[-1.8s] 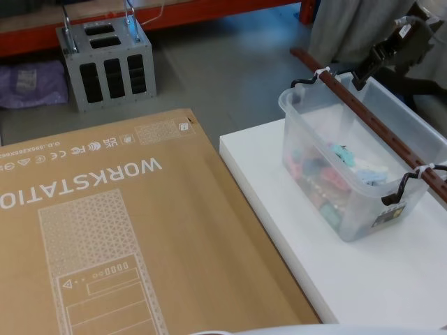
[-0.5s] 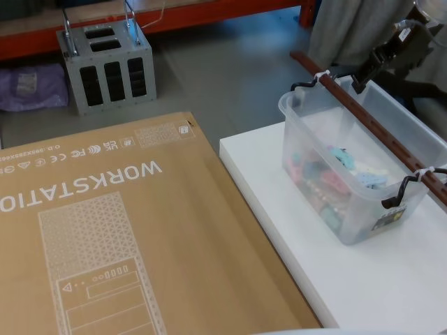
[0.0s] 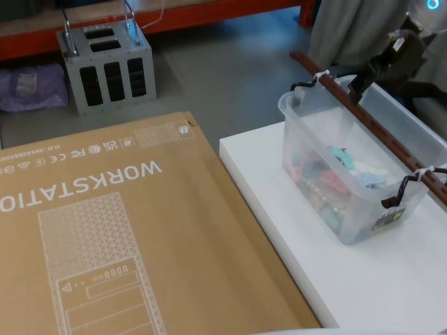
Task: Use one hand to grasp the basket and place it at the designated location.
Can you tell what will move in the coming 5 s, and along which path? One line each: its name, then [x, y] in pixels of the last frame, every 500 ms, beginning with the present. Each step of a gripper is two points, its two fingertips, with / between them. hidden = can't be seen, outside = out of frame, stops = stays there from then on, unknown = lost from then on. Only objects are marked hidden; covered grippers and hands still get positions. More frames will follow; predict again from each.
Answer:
black robot gripper: [354, 102]/[393, 91] [348, 114]/[386, 103] [344, 123]/[381, 111] [339, 134]/[376, 122] [337, 143]/[373, 131] [337, 148]/[373, 136] [337, 154]/[373, 142] [344, 151]/[370, 142] [350, 148]/[368, 142] [355, 143]/[368, 138] [359, 136]/[369, 132]

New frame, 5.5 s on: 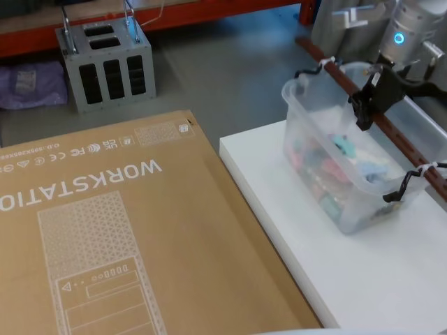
clear plastic basket with wooden handle: [363, 145] [355, 135] [348, 124] [340, 114] [313, 108] [297, 115] [275, 124] [237, 138] [211, 153] [193, 170] [174, 188]
black robot gripper: [363, 129]/[369, 126] [355, 118]/[361, 115] [347, 108]/[353, 104] [339, 97]/[345, 93] [314, 94]/[318, 89] [298, 100]/[302, 94] [276, 107]/[279, 101] [238, 122]/[241, 116] [212, 137]/[214, 130] [194, 154]/[195, 147] [178, 176]/[177, 169]

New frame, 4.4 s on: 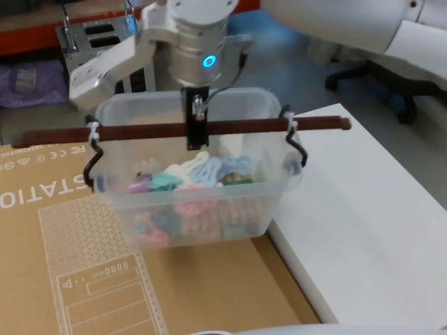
clear plastic basket with wooden handle: [197, 166] [178, 185] [160, 203] [145, 221] [144, 230] stops
black robot gripper: [198, 149]/[198, 142] [181, 172]/[181, 164] [164, 194]/[163, 186] [150, 214]/[148, 207] [147, 223]/[145, 215] [144, 228]/[142, 221] [145, 230]/[143, 221] [148, 232]/[144, 215] [151, 238]/[143, 205] [152, 236]/[144, 199] [152, 227]/[146, 189]

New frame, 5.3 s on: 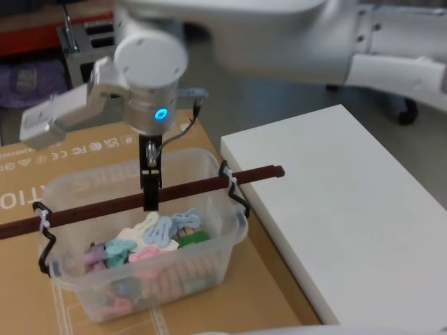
black robot gripper: [151, 210]/[149, 174] [149, 198]/[151, 163] [147, 195]/[152, 159] [149, 201]/[153, 165] [151, 204]/[154, 169] [149, 204]/[152, 169] [150, 213]/[151, 178] [153, 222]/[150, 187] [155, 229]/[150, 193] [156, 237]/[150, 199] [157, 240]/[150, 204]

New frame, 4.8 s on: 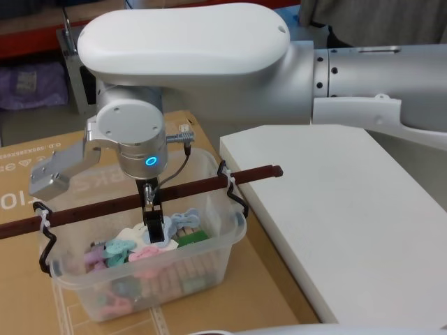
clear plastic basket with wooden handle: [144, 234] [144, 234] [144, 234] [144, 235] [144, 235] [144, 235] [143, 233] [143, 231] [142, 229] [161, 192] [175, 176]
black robot gripper: [157, 241]/[149, 202] [157, 238]/[150, 206] [156, 244]/[150, 202] [157, 235]/[153, 197] [157, 228]/[154, 203] [156, 221]/[154, 208] [156, 216]/[155, 206] [157, 211]/[156, 202] [157, 206]/[157, 198] [175, 170]/[177, 163] [187, 151]/[190, 144]

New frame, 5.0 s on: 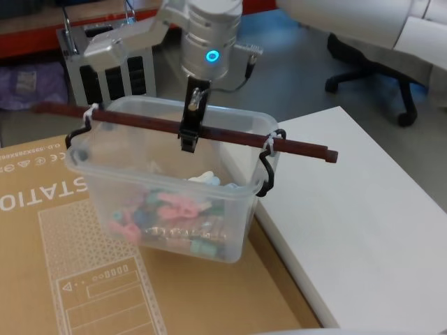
clear plastic basket with wooden handle: [175, 176] [199, 161] [254, 139] [296, 126] [320, 127] [344, 128] [358, 127] [374, 135] [376, 142] [367, 154] [359, 157]
black robot gripper: [187, 151]/[190, 144] [209, 135]/[212, 128] [259, 119]/[263, 113] [298, 109]/[304, 104] [322, 108]/[328, 103] [346, 107]/[353, 103] [363, 107]/[370, 104] [380, 115]/[387, 112] [383, 124]/[390, 120] [375, 140]/[382, 137] [365, 147]/[372, 144]

